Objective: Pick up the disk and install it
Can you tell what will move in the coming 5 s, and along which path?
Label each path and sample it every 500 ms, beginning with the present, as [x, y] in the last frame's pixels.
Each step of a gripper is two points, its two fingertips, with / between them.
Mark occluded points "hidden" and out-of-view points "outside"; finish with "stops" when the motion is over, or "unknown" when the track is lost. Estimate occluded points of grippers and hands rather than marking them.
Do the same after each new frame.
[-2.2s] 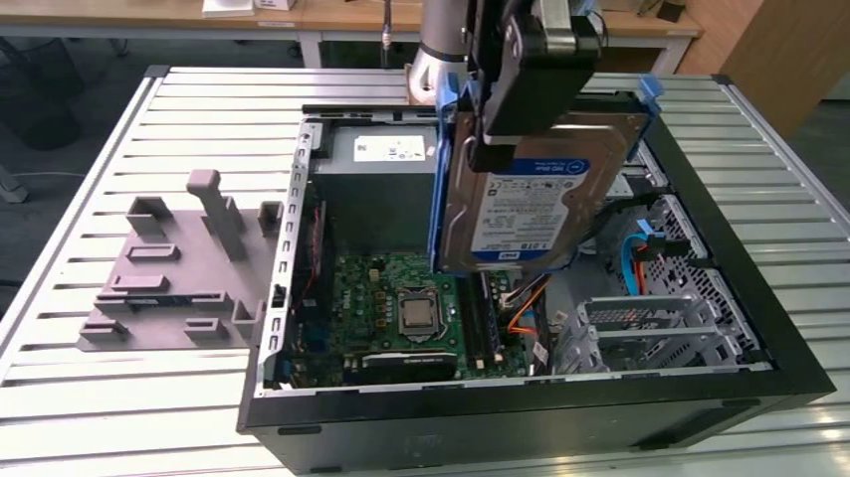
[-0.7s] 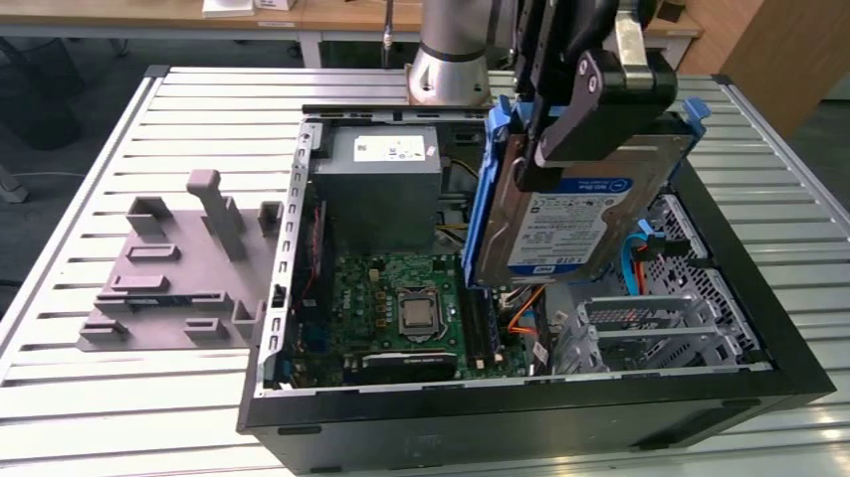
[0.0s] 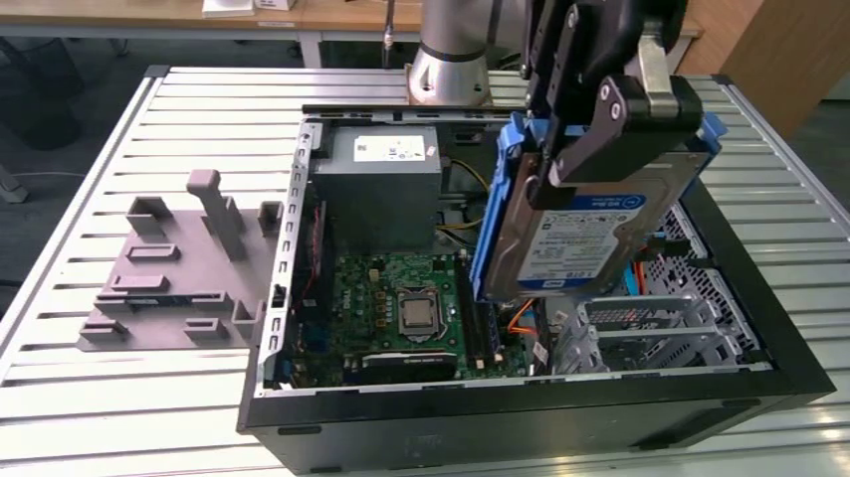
hard disk in blue caddy: [582, 212] [599, 216] [610, 218] [616, 219] [632, 223] [648, 227] [664, 231] [680, 235] [691, 238] [698, 239] [706, 241]
gripper: [537, 166]/[547, 199] [554, 171]/[566, 203] [568, 173]/[581, 205] [572, 173]/[585, 205] [587, 176]/[601, 208] [598, 184]/[612, 217] [618, 191]/[634, 223] [643, 196]/[660, 228] [646, 196]/[663, 228] [655, 197]/[672, 229] [665, 199]/[683, 231]

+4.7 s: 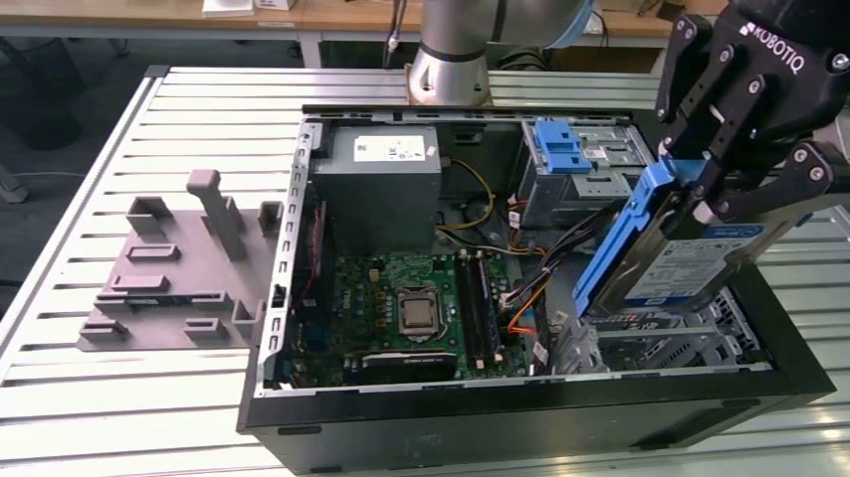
hard disk in blue caddy: [701, 240] [709, 242] [714, 244] [717, 245] [718, 247] [717, 249] [716, 252] [714, 255] [712, 257] [709, 260] [706, 263]
gripper: [660, 198]/[677, 229] [668, 201]/[686, 232] [674, 204]/[692, 235] [675, 206]/[693, 237] [676, 207]/[693, 238] [677, 209]/[694, 240] [675, 212]/[692, 243] [674, 215]/[690, 246] [673, 217]/[689, 248] [671, 220]/[687, 251] [668, 224]/[684, 255]

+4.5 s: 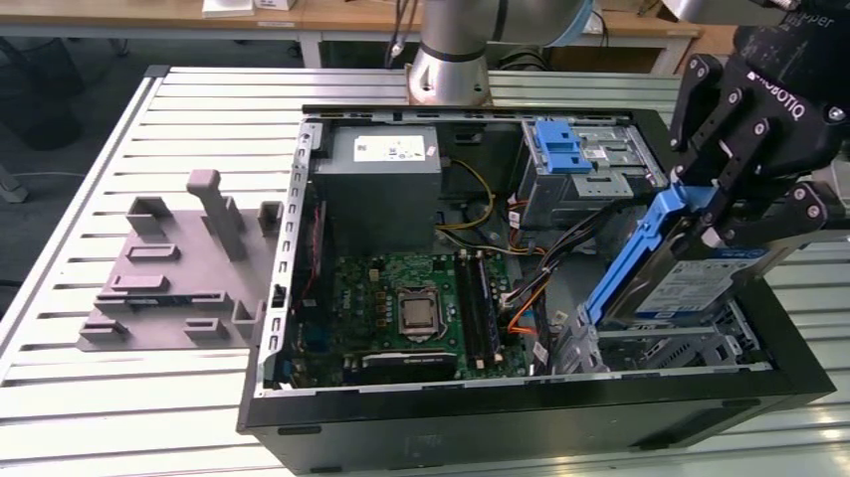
hard disk in blue caddy: [709, 260] [706, 263] [702, 266] [699, 269] [694, 274] [690, 278] [687, 282] [682, 286] [678, 291] [674, 294] [666, 301]
gripper: [671, 220]/[687, 251] [668, 224]/[684, 255] [665, 228]/[681, 258] [662, 232]/[677, 263] [658, 238]/[672, 268] [654, 243]/[668, 273] [650, 248]/[664, 278] [647, 253]/[660, 282] [643, 257]/[656, 287] [640, 262]/[653, 291] [637, 265]/[650, 294]

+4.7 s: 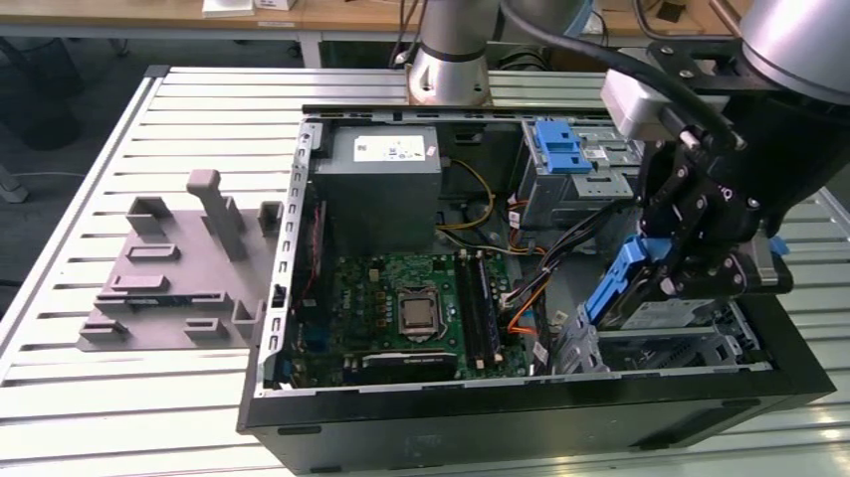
hard disk in blue caddy: [672, 295] [663, 304] [653, 314] [644, 323] [635, 332] stops
gripper: [639, 263]/[651, 293] [637, 265]/[650, 294] [637, 265]/[650, 294] [636, 261]/[652, 299] [633, 268]/[647, 301] [635, 284]/[638, 293] [634, 291]/[634, 291] stops

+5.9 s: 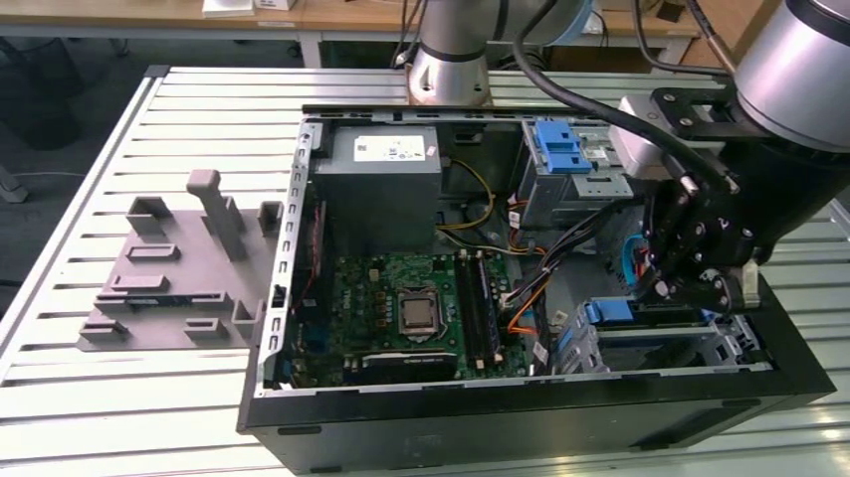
gripper: [648, 293]/[648, 294] [659, 293]/[660, 293] [665, 292]/[665, 293] [668, 288]/[668, 288] [672, 284]/[672, 285] [679, 283]/[679, 283] [683, 279]/[684, 279] [686, 273]/[686, 274] [686, 268]/[687, 269] [689, 263]/[689, 264] [692, 258]/[692, 259]

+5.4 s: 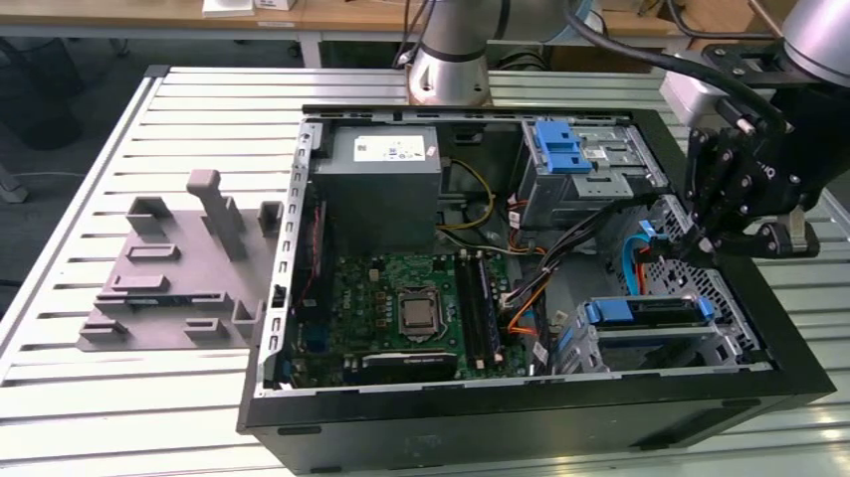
gripper: [689, 253]/[689, 254] [684, 245]/[684, 245] [683, 243]/[683, 244] [683, 243]/[683, 244] [679, 237]/[683, 243] stops

